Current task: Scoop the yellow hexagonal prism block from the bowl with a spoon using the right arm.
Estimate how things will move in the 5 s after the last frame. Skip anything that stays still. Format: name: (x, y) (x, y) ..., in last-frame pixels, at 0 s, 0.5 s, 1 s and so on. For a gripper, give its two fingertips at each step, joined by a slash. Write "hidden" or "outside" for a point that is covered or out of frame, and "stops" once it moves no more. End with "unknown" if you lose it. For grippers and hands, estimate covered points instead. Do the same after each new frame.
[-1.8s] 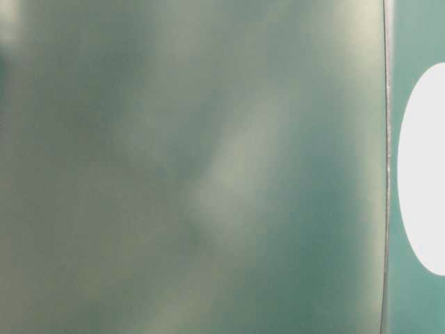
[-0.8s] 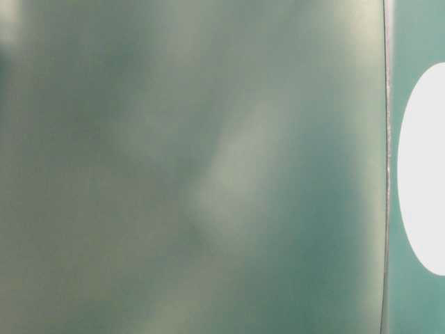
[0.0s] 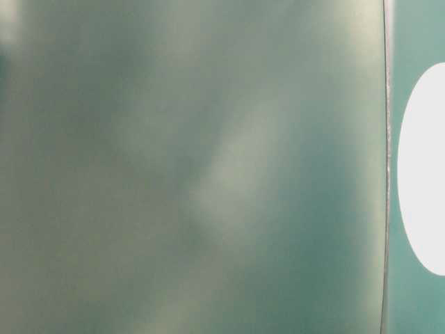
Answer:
red plastic spoon: hidden hidden hidden hidden hidden hidden (298, 17) (298, 44) (302, 82) (371, 88) (407, 79)
robot's right gripper: outside outside outside outside outside outside outside (222, 23)/(238, 43) (268, 61)/(277, 72) (342, 77)/(339, 88) (387, 67)/(376, 75)

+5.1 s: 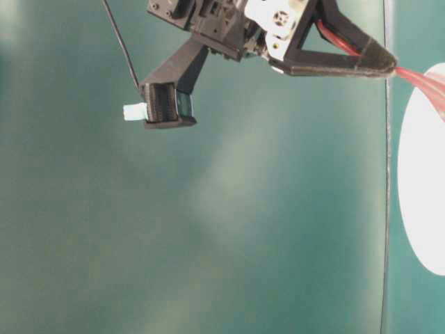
red plastic spoon: (411, 77) (424, 90) (433, 107) (428, 141) (416, 168) (414, 165) (393, 168) (328, 147) (280, 103) (264, 91) (262, 108)
yellow hexagonal prism block: hidden hidden hidden hidden hidden hidden (417, 246) (344, 213) (289, 168) (272, 157) (269, 173)
robot's right gripper: (390, 68)/(379, 76) (406, 90)/(393, 95) (418, 103)/(404, 107) (411, 141)/(398, 141) (394, 175)/(381, 171) (399, 164)/(388, 159) (375, 163)/(367, 157) (303, 139)/(303, 135) (257, 80)/(263, 83) (235, 66)/(243, 71) (236, 96)/(244, 97)

